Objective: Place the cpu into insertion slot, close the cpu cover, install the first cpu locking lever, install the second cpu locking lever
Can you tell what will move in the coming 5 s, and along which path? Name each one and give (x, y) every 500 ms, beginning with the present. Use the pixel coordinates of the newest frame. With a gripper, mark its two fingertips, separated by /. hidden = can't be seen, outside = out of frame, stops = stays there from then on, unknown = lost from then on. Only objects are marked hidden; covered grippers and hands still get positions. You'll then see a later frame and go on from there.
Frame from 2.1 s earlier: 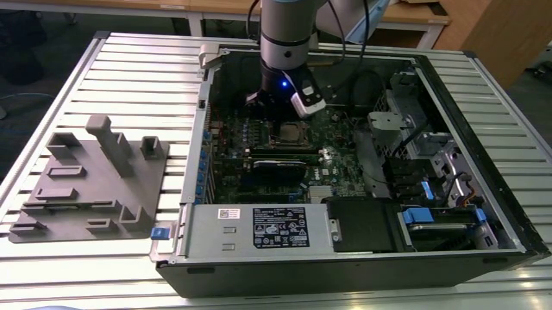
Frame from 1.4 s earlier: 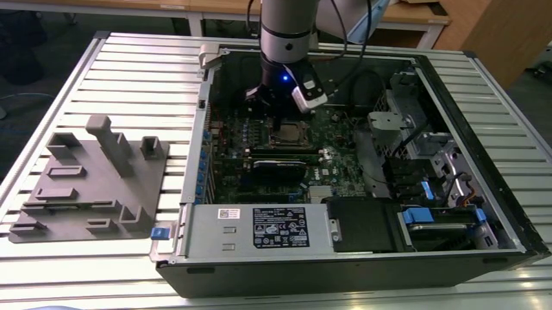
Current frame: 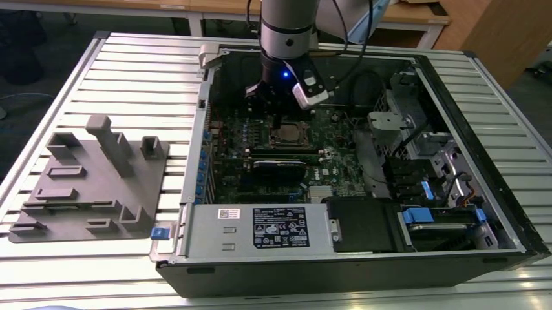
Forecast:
gripper: (277, 131)/(277, 131) (277, 131)/(277, 131) (277, 131)/(277, 131) (277, 130)/(277, 130) (277, 129)/(277, 129) (279, 129)/(279, 129) (281, 130)/(281, 130) (285, 130)/(284, 130) (289, 130)/(288, 130) stops

